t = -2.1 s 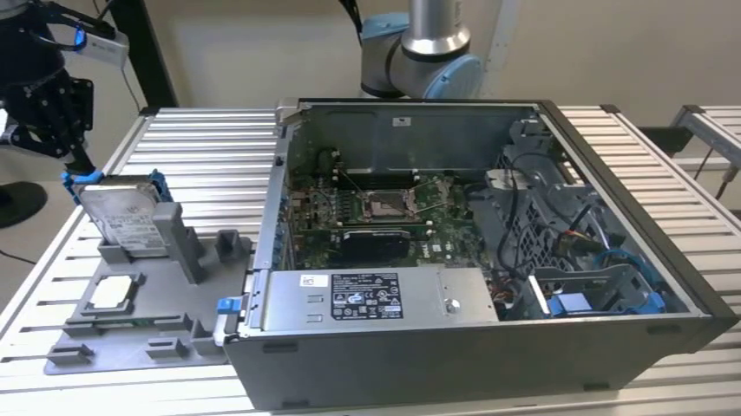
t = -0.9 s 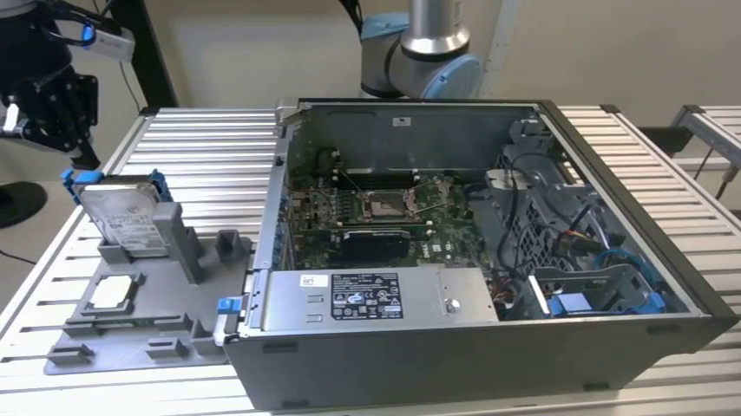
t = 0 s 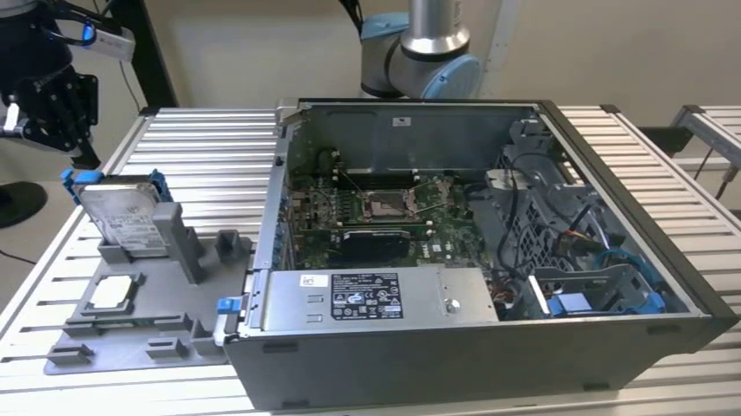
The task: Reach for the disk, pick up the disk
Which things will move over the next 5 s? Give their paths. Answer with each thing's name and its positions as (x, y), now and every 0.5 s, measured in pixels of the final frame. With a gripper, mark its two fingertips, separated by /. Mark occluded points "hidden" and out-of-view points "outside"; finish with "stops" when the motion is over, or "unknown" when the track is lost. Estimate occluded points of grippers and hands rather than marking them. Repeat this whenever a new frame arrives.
gripper: (91, 169)/(91, 169) (91, 169)/(91, 169) (103, 139)/(66, 185) (103, 139)/(66, 185) (103, 139)/(66, 185) (104, 140)/(67, 186) (107, 145)/(71, 192) (110, 151)/(75, 197) (112, 156)/(79, 203) (115, 161)/(82, 208) (117, 166)/(86, 213)

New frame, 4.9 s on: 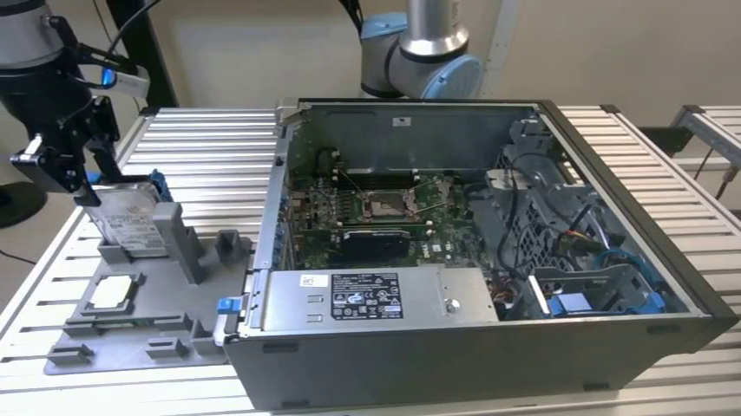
gripper: (116, 165)/(85, 212) (119, 170)/(88, 217) (121, 176)/(92, 222) (124, 181)/(96, 227) (126, 185)/(99, 231) stops

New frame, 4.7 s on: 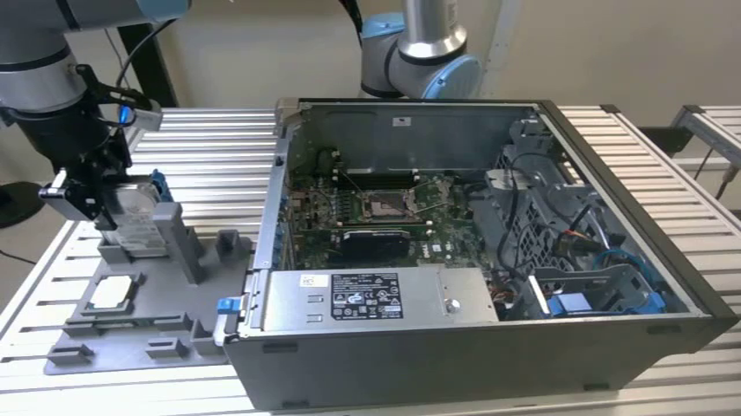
hard disk in blue caddy: (126, 215) (126, 215) (126, 215) (126, 215) (126, 215) (126, 213) (125, 209) (124, 205) (120, 195) (118, 185) (115, 174)
gripper: (128, 189)/(103, 236) (128, 189)/(102, 235) (120, 217)/(120, 217) (120, 217)/(120, 217) (119, 217)/(119, 217) (119, 217)/(119, 217) (116, 212)/(116, 212) (112, 205)/(112, 205) (108, 198)/(108, 198) (101, 187)/(101, 187) (93, 174)/(93, 174)

